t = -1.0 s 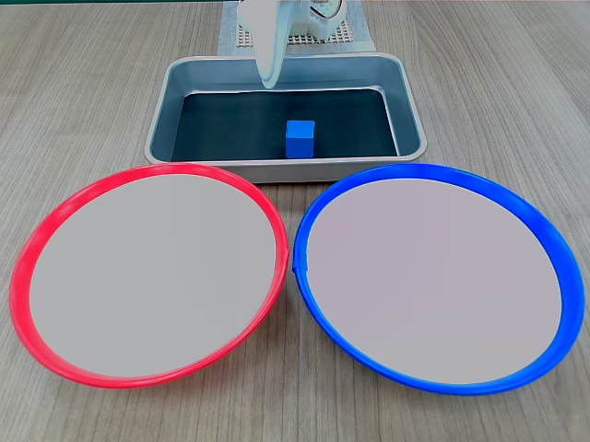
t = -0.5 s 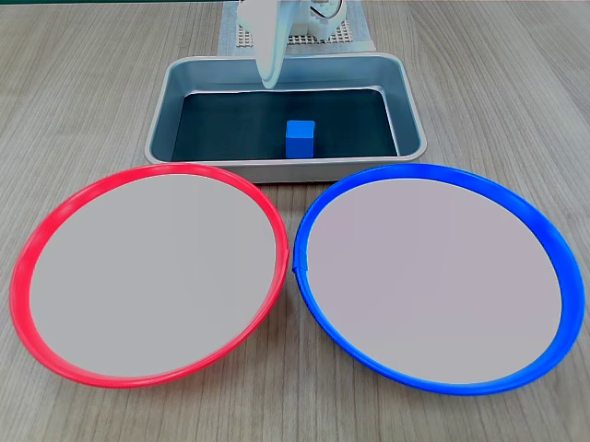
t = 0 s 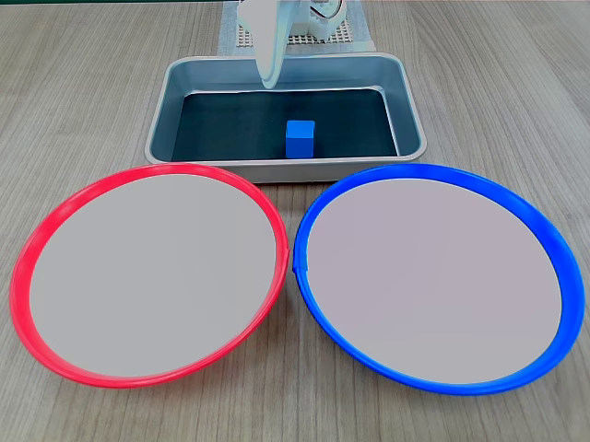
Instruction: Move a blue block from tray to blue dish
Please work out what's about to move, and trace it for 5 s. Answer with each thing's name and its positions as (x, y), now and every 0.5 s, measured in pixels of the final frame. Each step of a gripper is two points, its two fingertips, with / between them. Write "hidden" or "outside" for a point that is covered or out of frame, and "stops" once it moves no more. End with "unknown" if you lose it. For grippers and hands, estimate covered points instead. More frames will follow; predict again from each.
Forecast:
blue block: (300, 139) (300, 139) (300, 139) (314, 129) (324, 122) (319, 122) (341, 154) (385, 207) (429, 261) (446, 283) (446, 283)
white robot gripper: (269, 87)/(266, 79) (282, 82)/(281, 77) (289, 117)/(291, 122) (295, 115)/(298, 120) (303, 100)/(329, 113) (303, 111)/(340, 127) (298, 116)/(323, 127) (291, 117)/(305, 122) (284, 118)/(287, 118) (264, 88)/(261, 80) (261, 85)/(257, 76)

